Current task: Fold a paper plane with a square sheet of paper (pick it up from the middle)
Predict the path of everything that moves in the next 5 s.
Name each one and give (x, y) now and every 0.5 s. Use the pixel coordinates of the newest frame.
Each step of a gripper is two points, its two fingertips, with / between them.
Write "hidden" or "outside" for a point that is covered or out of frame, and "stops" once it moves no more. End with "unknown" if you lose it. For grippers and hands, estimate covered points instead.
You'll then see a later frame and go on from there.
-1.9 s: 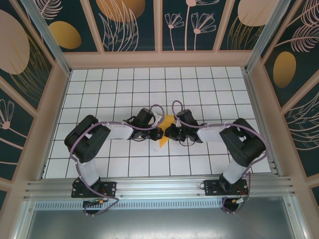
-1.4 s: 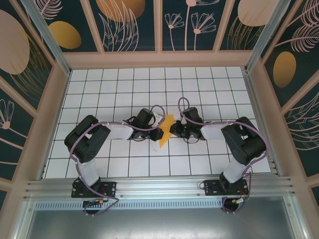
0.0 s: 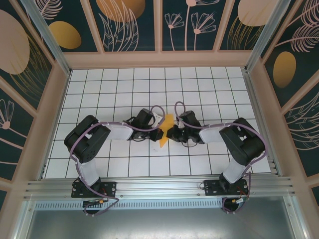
robot's left gripper: (162, 135)/(162, 135) (162, 135)/(162, 135) (162, 135)/(162, 135) (162, 135)/(162, 135) (162, 135)/(163, 135) (162, 135)/(163, 135) (159, 134)/(161, 135) (157, 132)/(159, 133) (157, 131)/(159, 132) (154, 132)/(158, 133) (155, 137)/(162, 139)
robot's right gripper: (167, 135)/(168, 136) (174, 128)/(176, 129) (172, 130)/(174, 131) (163, 144)/(164, 144) (160, 144)/(161, 144) (163, 141)/(165, 141) (174, 128)/(178, 130) (170, 130)/(175, 132) (166, 129)/(170, 131) (165, 129)/(167, 130) (164, 130)/(165, 131)

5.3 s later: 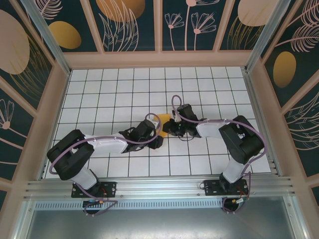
robot's left gripper: (154, 138)/(161, 140) (152, 136)/(159, 138) (153, 135)/(160, 137) (152, 135)/(158, 137) (152, 135)/(155, 136) (150, 134)/(155, 136) (151, 136)/(152, 136) (153, 136)/(153, 136) (154, 139)/(154, 139) stops
robot's right gripper: (163, 130)/(164, 130) (162, 130)/(164, 131) (162, 128)/(164, 129) (162, 128)/(164, 129) (161, 127)/(162, 128) (161, 127)/(162, 128) (160, 126)/(162, 127) (160, 124)/(164, 126) (164, 124)/(169, 125) (161, 129)/(163, 130) (153, 127)/(154, 128)

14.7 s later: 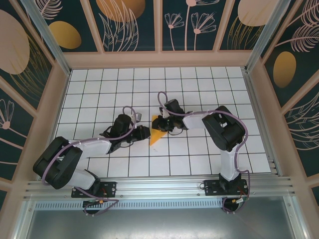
robot's left gripper: (150, 132)/(151, 132) (155, 137)/(156, 137) (155, 142)/(156, 141) (153, 142)/(154, 142) (153, 144)/(154, 143) (150, 148)/(151, 148) (150, 137)/(151, 137) (154, 135)/(155, 135) (153, 139)/(153, 139) stops

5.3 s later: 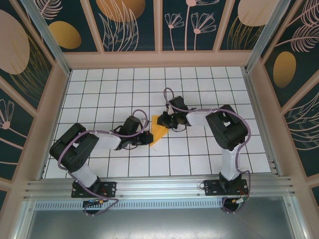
robot's left gripper: (153, 140)/(153, 140) (153, 140)/(153, 140) (153, 140)/(153, 140) (153, 140)/(153, 140) (150, 143)/(151, 143) (144, 146)/(145, 146) (152, 140)/(153, 139) (152, 143)/(154, 143) (150, 147)/(151, 147) (150, 133)/(151, 133) (155, 130)/(156, 130)
robot's right gripper: (158, 123)/(160, 124) (165, 113)/(167, 114) (167, 110)/(169, 111) (155, 128)/(157, 129) (155, 128)/(157, 128) (155, 128)/(157, 128) (155, 127)/(157, 128) (155, 127)/(157, 128) (155, 127)/(157, 128) (156, 122)/(159, 123) (169, 124)/(173, 126)

